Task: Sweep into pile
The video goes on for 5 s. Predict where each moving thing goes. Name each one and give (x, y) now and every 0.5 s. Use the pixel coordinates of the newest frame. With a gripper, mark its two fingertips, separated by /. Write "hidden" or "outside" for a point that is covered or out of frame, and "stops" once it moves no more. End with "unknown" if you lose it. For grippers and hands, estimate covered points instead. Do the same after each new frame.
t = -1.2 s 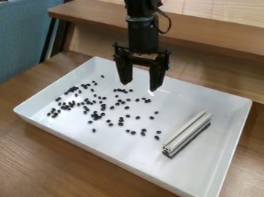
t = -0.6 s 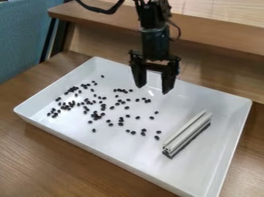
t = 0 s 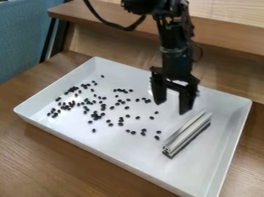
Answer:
silver bar with black pad: (187, 134) (187, 134) (187, 133) (186, 133) (182, 130) (163, 121) (143, 111) (120, 101) (101, 97) (88, 95) (86, 95)
black beans: (101, 106) (101, 106) (101, 106) (101, 106) (101, 106) (100, 106) (97, 104) (90, 103) (82, 101) (76, 101) (75, 101)
black robot gripper: (160, 104)/(184, 114) (176, 119)/(200, 131) (178, 124)/(198, 135) (180, 129)/(196, 139) (177, 130)/(190, 139) (158, 121)/(170, 129) (137, 111)/(149, 118) (113, 101)/(125, 107) (94, 97)/(106, 102) (81, 95)/(93, 101) (79, 95)/(92, 101)

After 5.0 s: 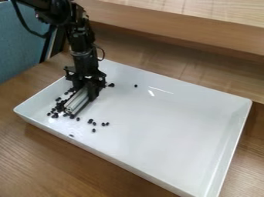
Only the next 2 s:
silver bar with black pad: (86, 95) (86, 97) (94, 101) (106, 103) (106, 103)
black robot gripper: (79, 95)/(92, 101) (79, 93)/(102, 100) (94, 86)/(116, 92) (109, 77)/(131, 84) (127, 78)/(150, 85)

